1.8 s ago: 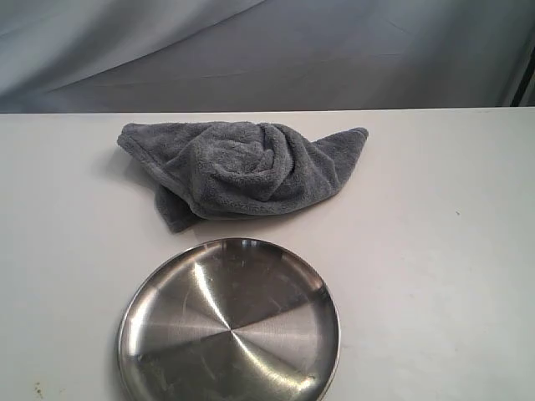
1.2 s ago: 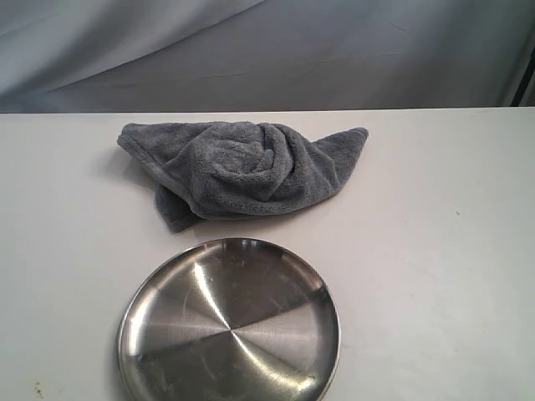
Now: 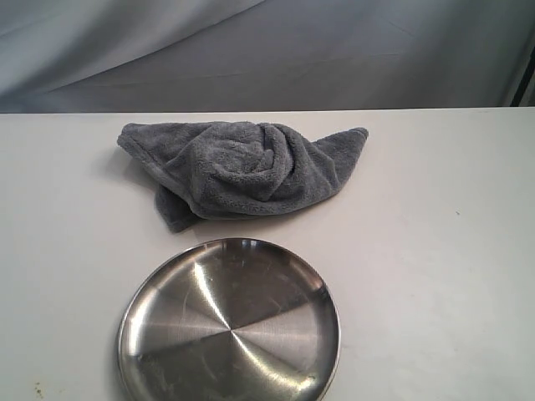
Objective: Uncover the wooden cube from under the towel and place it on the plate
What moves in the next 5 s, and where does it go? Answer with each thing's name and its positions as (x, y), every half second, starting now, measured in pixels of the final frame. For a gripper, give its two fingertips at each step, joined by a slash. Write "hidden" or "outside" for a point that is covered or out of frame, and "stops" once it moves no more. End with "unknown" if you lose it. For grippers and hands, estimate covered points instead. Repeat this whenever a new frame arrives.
robot's left gripper: outside outside outside (0, 13)/(1, 13) (65, 24)/(65, 24) (49, 20)/(103, 36) (103, 66)/(159, 84) (160, 90)/(208, 108) (184, 125)/(232, 143) (192, 135)/(237, 155) (212, 118)/(259, 142)

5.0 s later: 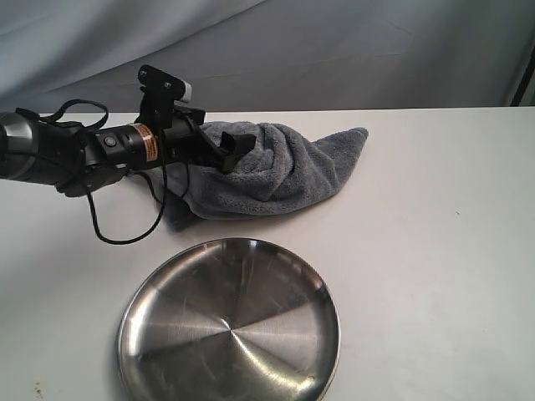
grey towel: (243, 170) (243, 170) (244, 170) (249, 170) (254, 168) (256, 159) (258, 150) (267, 129) (284, 110) (305, 145) (349, 165)
robot's left gripper: (212, 118)/(259, 142) (215, 134)/(261, 155) (213, 136)/(260, 156) (217, 139)/(253, 153) (232, 140)/(237, 142) (233, 121)/(236, 123) (233, 87)/(236, 89) (232, 55)/(235, 57) (266, 1)/(270, 4) (299, 28)/(302, 30) (363, 65)/(365, 67)

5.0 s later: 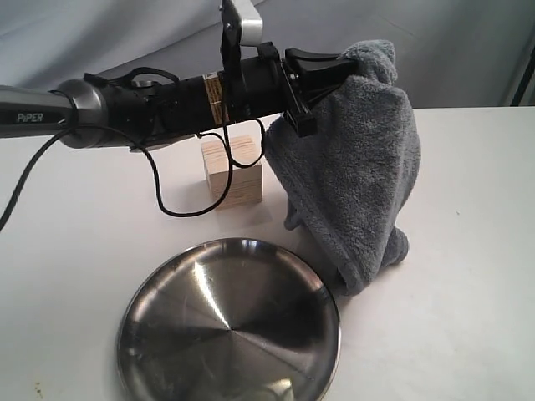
grey towel: (349, 165) (354, 166) (360, 177) (359, 182) stops
robot's left gripper: (363, 65)/(365, 67) (355, 64)/(358, 66) (370, 91)/(373, 93) (344, 87)/(376, 111) (343, 71)/(382, 98) (312, 22)/(354, 53) (239, 61)/(279, 86) (175, 85)/(217, 105) (155, 93)/(199, 113) (150, 89)/(205, 118) (178, 84)/(221, 129)

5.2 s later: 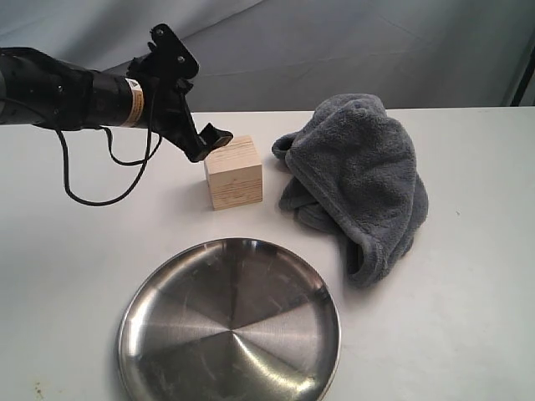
wooden cube: (232, 172) (232, 172) (232, 172) (232, 172) (233, 172) (234, 171) (234, 171) (236, 172) (226, 158) (204, 126) (202, 167)
robot's left gripper: (198, 91)/(235, 139) (212, 97)/(245, 146) (219, 135)/(249, 180) (215, 133)/(241, 182) (220, 136)/(244, 186) (220, 139)/(247, 187) (217, 142)/(253, 177) (220, 158)/(251, 187) (220, 155)/(251, 184) (198, 85)/(238, 111) (194, 133)/(232, 162)

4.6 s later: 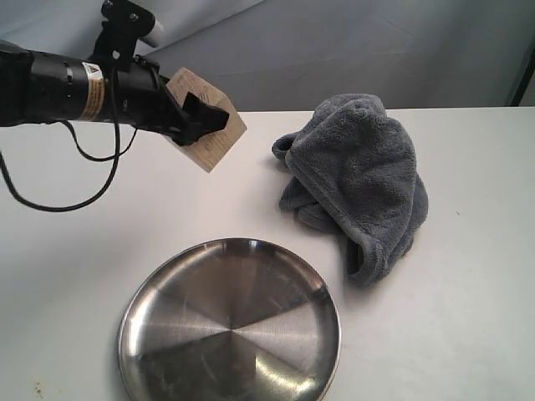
wooden cube: (199, 119) (203, 179) (207, 239) (211, 298) (217, 309) (224, 314) (228, 321) (228, 327) stops
robot's left gripper: (194, 94)/(234, 120) (191, 148)/(228, 178) (191, 230)/(221, 268) (212, 259)/(245, 311) (214, 280)/(247, 332) (231, 279)/(264, 326) (238, 288)/(267, 339) (236, 252)/(273, 320) (107, 96)/(182, 152) outside outside

